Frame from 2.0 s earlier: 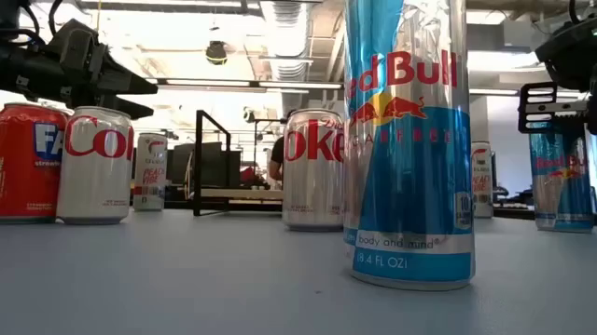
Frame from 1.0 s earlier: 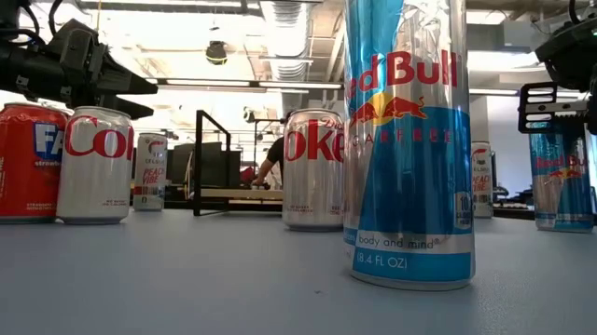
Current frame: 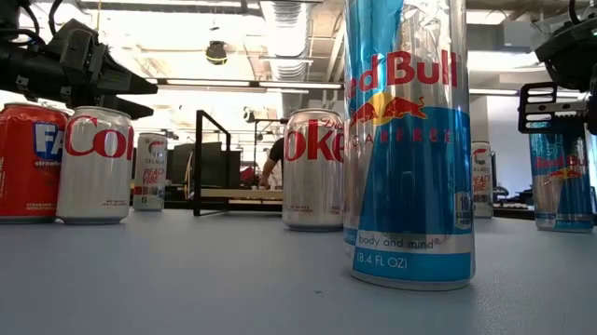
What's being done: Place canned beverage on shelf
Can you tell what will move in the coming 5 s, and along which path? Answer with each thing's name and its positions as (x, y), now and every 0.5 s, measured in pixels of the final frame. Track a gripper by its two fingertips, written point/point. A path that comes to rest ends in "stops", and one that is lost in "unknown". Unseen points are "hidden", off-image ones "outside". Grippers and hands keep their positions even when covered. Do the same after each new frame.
robot's left gripper: (155, 106)/(157, 88) (155, 106)/(157, 88) (155, 105)/(157, 87) (154, 108)/(158, 85) (156, 106)/(156, 82) (156, 107)/(156, 77) (158, 94)/(156, 62) (159, 72)/(162, 41) (226, 53)/(228, 34) (295, 59)/(303, 38) (319, 104)/(330, 88)
robot's right gripper: outside outside outside (517, 63)/(517, 63) outside outside (426, 24)/(426, 24) (417, 17)/(417, 17) (412, 23)/(412, 23) (419, 42)/(419, 42) (420, 43)/(420, 43)

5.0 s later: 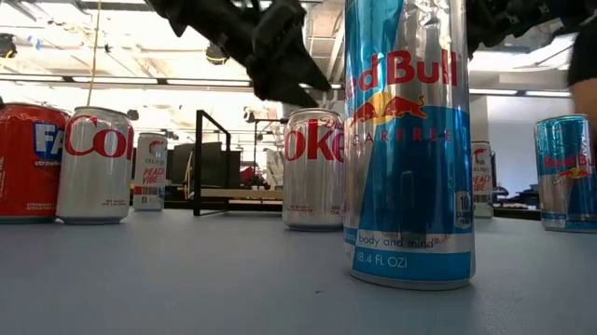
blue and silver Red Bull can: hidden hidden hidden hidden (260, 149) (261, 159) (255, 167) (255, 167) (255, 167) (255, 167) (243, 167)
robot's left gripper: (319, 104)/(330, 88) (312, 122)/(326, 110) (310, 130)/(323, 122) (306, 134)/(310, 130) (281, 114)/(269, 107) (278, 126)/(265, 117) (287, 108)/(281, 89) (266, 114)/(269, 93) (269, 124)/(273, 111) (269, 137)/(273, 128) (264, 134)/(264, 128)

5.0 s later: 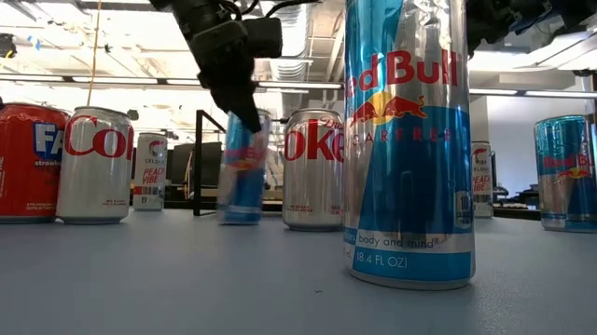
blue and silver Red Bull can: (243, 167) (259, 117) (257, 122) (257, 152) (249, 154) stops
robot's left gripper: (264, 134)/(264, 128) (280, 77)/(278, 72) (264, 103)/(264, 100) (264, 131)/(264, 130) (256, 135)/(257, 133) (255, 141)/(256, 139) (255, 142)/(257, 140) (259, 123)/(261, 120) (270, 71)/(268, 62) (184, 40)/(179, 30) (160, 76)/(162, 76)
robot's right gripper: (422, 37)/(422, 37) (422, 37)/(422, 37) (417, 31)/(417, 31) (407, 40)/(407, 40) (396, 48)/(396, 48) (396, 47)/(396, 47) (396, 47)/(396, 47) (396, 47)/(396, 47) (394, 41)/(394, 41) (402, 6)/(402, 6) (401, 11)/(401, 11)

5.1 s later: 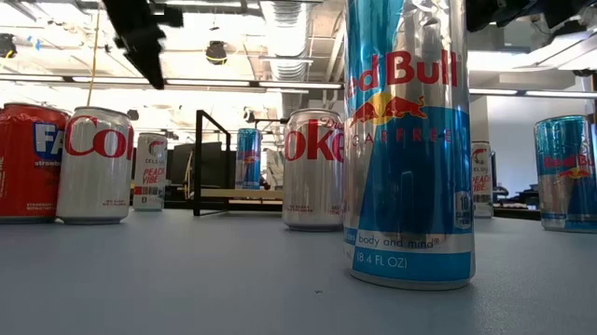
white Celsius can: (150, 172) (150, 172) (150, 172) (150, 172) (150, 172) (150, 172) (161, 154) (234, 61) (291, 86) (284, 141) (280, 152)
robot's left gripper: (163, 86)/(166, 89) (168, 103)/(175, 103) (157, 128)/(170, 129) (156, 136)/(171, 138) (149, 143)/(164, 145) (151, 143)/(162, 144) (161, 123)/(170, 125) (217, 34)/(227, 34) (281, 56)/(285, 54) (289, 114)/(289, 114) (281, 124)/(279, 123)
robot's right gripper: (402, 13)/(402, 13) (406, 30)/(406, 30) (401, 36)/(401, 36) (400, 37)/(400, 37) (400, 37)/(400, 37) (401, 36)/(401, 36) (403, 37)/(403, 37) (408, 42)/(408, 42) stops

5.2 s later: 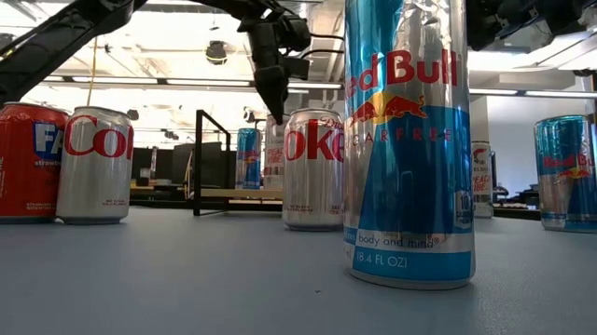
robot's left gripper: (283, 124)/(281, 122) (289, 110)/(288, 109) (280, 94)/(280, 91) (288, 97)/(291, 95) (286, 100)/(292, 96) (282, 124)/(290, 122) (281, 128)/(285, 127) (283, 127)/(284, 127) (284, 127)/(286, 126) (287, 126)/(289, 124) (290, 125)/(292, 123)

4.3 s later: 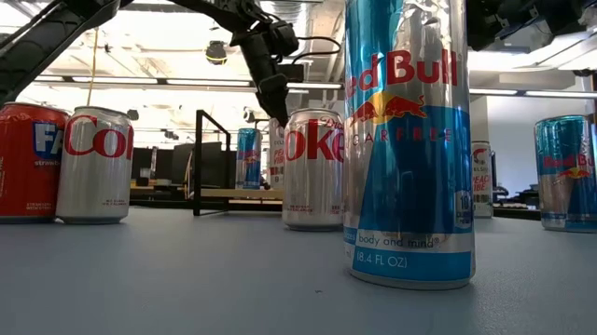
robot's left gripper: (286, 127)/(288, 125) (290, 125)/(292, 123) (290, 126)/(291, 126) (289, 129)/(291, 130) (291, 122)/(293, 123) (297, 87)/(299, 86) (245, 29)/(244, 23) (189, 27)/(187, 14) (153, 72)/(162, 63) (157, 91)/(166, 85) (159, 107)/(166, 104)
robot's right gripper: (408, 44)/(408, 44) (408, 44)/(408, 44) (408, 44)/(408, 44) (408, 44)/(408, 44) (408, 44)/(408, 44) (406, 41)/(406, 41) (399, 21)/(399, 21) (371, 24)/(370, 25) (367, 59)/(357, 75) (359, 81)/(346, 100) (359, 86)/(343, 101)

